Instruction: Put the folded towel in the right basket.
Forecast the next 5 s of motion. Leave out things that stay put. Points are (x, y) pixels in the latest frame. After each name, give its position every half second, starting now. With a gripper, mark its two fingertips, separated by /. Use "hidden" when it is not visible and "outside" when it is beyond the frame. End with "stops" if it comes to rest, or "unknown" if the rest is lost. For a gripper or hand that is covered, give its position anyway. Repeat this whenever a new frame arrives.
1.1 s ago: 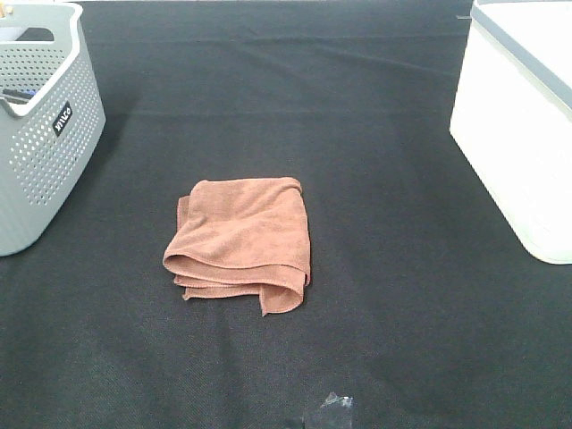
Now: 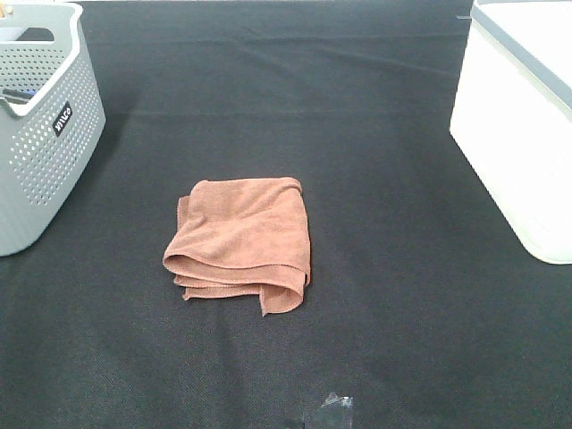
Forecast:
folded orange towel: (242, 242) (242, 242) (242, 242) (242, 242) (242, 242) (242, 242) (242, 242) (242, 242) (242, 242) (241, 242) (231, 245)
black robot gripper: outside outside outside outside outside outside (528, 139)/(570, 174) (404, 121)/(474, 156) (294, 154)/(349, 184) (267, 186)/(314, 218) (218, 208)/(256, 228)

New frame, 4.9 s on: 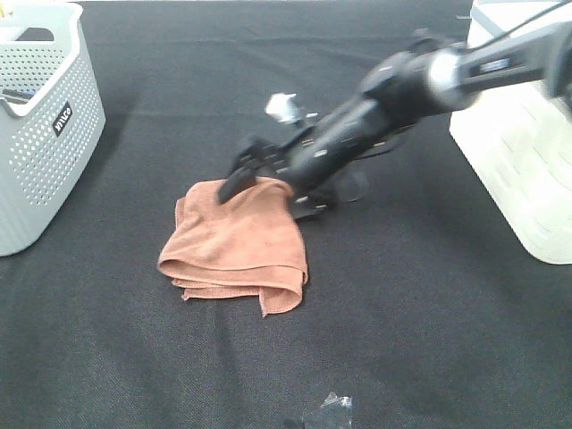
folded orange towel: (237, 243) (220, 240) (273, 72) hidden hidden hidden hidden hidden hidden hidden hidden
black robot gripper: (219, 199)/(268, 225) (219, 219)/(227, 223) (268, 43)/(275, 47) outside outside outside outside outside outside outside outside

